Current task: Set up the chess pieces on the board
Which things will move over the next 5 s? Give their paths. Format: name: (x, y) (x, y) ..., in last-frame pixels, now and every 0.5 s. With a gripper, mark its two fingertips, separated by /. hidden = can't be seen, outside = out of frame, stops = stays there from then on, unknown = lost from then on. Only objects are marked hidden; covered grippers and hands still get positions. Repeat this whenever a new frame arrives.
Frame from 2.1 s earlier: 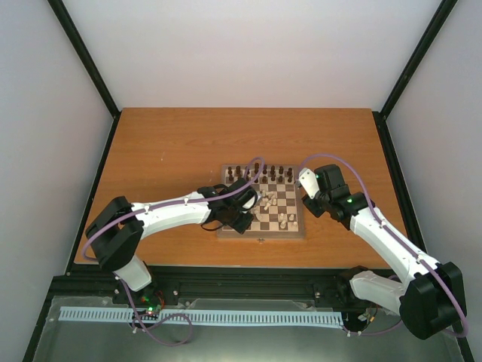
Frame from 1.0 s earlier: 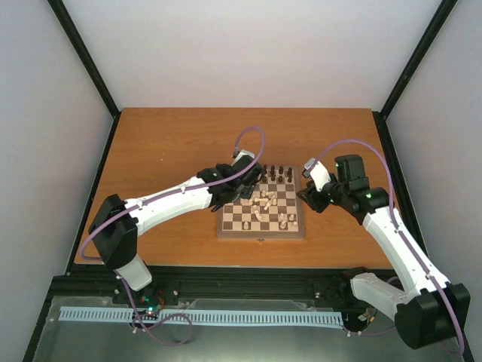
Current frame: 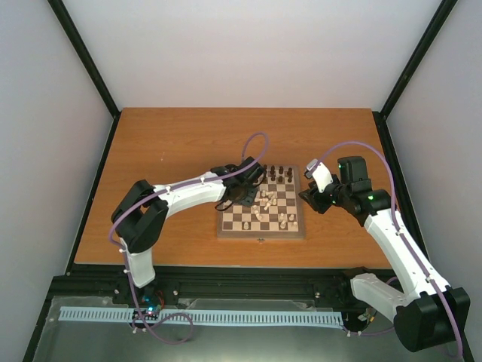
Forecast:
robot's left gripper: (240, 193)/(248, 196) (240, 194)/(244, 196) (246, 194)/(249, 196) (258, 220)/(261, 223) (260, 221)/(263, 224) (259, 221)/(262, 225) (259, 219)/(264, 225) (257, 217)/(261, 222) (256, 215)/(263, 223) (224, 181)/(240, 192) (195, 183)/(217, 192)
robot's right gripper: (300, 194)/(309, 186) (300, 195)/(309, 186) (301, 195)/(310, 187) (304, 193)/(314, 186) (304, 194)/(314, 186) (304, 194)/(314, 186) (304, 194)/(314, 186) (304, 194)/(313, 186) (304, 194)/(313, 187) (296, 192)/(303, 185) (270, 192)/(274, 185)

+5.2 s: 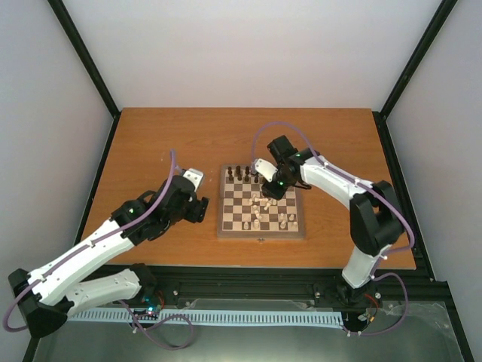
white pawn: hidden (264, 194) (264, 194) (264, 194) hidden hidden hidden hidden hidden hidden (228, 216)
robot's left gripper: (185, 190)/(208, 200) (180, 192)/(203, 201) (181, 192)/(204, 201) (182, 193)/(205, 202) (182, 193)/(204, 202) (162, 185)/(187, 190) (151, 183)/(178, 186) (151, 184)/(178, 186) stops
robot's right gripper: (264, 195)/(269, 188) (262, 193)/(265, 188) (261, 193)/(262, 191) (258, 190)/(259, 189) (256, 189)/(257, 188) (238, 203)/(239, 201) (227, 210)/(228, 209) (225, 213)/(225, 212) (226, 214)/(226, 212) (227, 217)/(227, 213) (248, 192)/(251, 184)

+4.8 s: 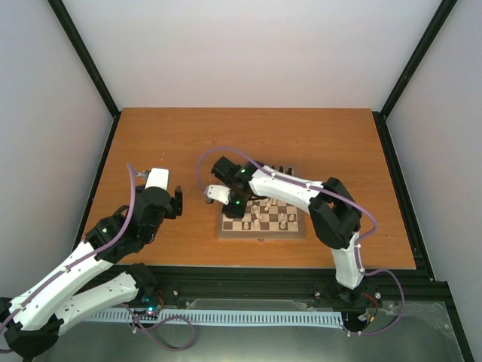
white pawn: hidden (270, 195) (270, 195) (270, 195) (270, 190) (266, 191) (262, 196) (261, 199) (261, 199) (261, 199) (255, 199)
robot's left gripper: (152, 184)/(179, 187) (158, 185)/(184, 190) (161, 186)/(187, 191) (161, 186)/(187, 192) (162, 187)/(187, 192) (197, 191)/(220, 198) (248, 192)/(257, 193) (259, 191)/(266, 192) (258, 193)/(263, 193) (258, 194)/(263, 194) (254, 194)/(257, 194)
robot's right gripper: (229, 216)/(231, 208) (269, 190)/(270, 183) (270, 192)/(270, 185) (271, 195)/(270, 189) (271, 194)/(271, 191) (266, 182)/(267, 179) (264, 201)/(265, 199) (263, 202)/(264, 199) (262, 202)/(263, 199) (262, 201)/(263, 199) (261, 204)/(265, 194)

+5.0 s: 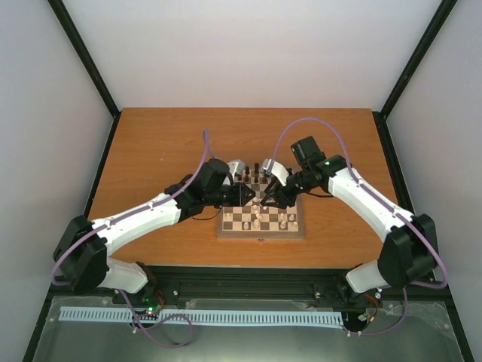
white pawn: (255, 199) hidden hidden hidden hidden (236, 217) (236, 217) (236, 217) (236, 217) (236, 217) hidden
robot's left gripper: (252, 194)/(255, 194) (234, 204)/(238, 205) (234, 214)/(237, 216) (235, 214)/(239, 216) (236, 212)/(243, 215) (242, 199)/(249, 203) (247, 199)/(253, 201) (248, 199)/(254, 201) (248, 197)/(252, 199) (244, 203)/(247, 204) (245, 215)/(248, 217)
robot's right gripper: (262, 203)/(265, 193) (266, 197)/(271, 185) (266, 197)/(272, 185) (266, 198)/(271, 185) (266, 199)/(271, 186) (267, 197)/(272, 185) (278, 185)/(285, 175) (277, 186)/(285, 176) stops

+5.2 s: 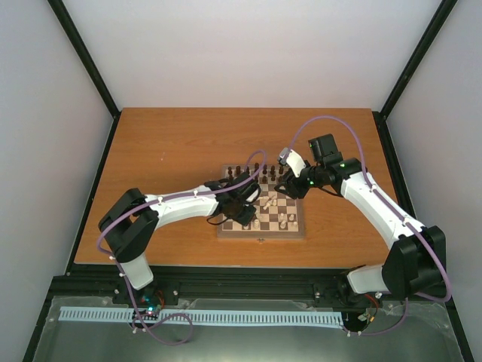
robot's left gripper: (245, 214)/(248, 216) (243, 212)/(249, 216) (243, 201)/(252, 206) (202, 159)/(229, 169) (186, 169)/(212, 176) (186, 169)/(212, 176) (187, 170)/(213, 177) (189, 170)/(214, 178) (203, 173)/(224, 180) (200, 171)/(222, 179) (199, 171)/(221, 179)
robot's right gripper: (276, 189)/(283, 179) (276, 189)/(283, 179) (277, 189)/(284, 179) (278, 197)/(284, 190) (272, 202)/(276, 196) (273, 203)/(276, 199) (273, 202)/(275, 199) (273, 202)/(275, 201) (275, 195)/(276, 193) (274, 207)/(276, 205) (271, 215)/(272, 213)

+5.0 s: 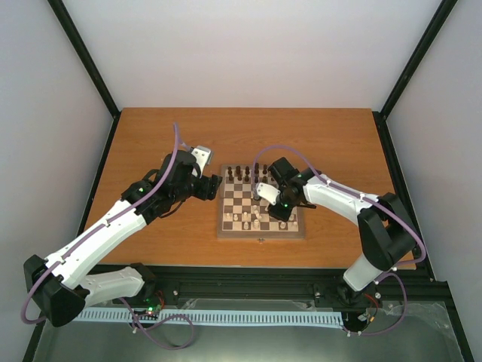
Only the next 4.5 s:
robot's right gripper: (271, 215)/(272, 213) (272, 217)/(273, 215) (271, 220)/(273, 214) (273, 202)/(274, 193) (275, 208)/(274, 197) (274, 205)/(272, 194) (271, 202)/(269, 189) (271, 205)/(269, 195) (273, 206)/(272, 200) (273, 208)/(272, 200)

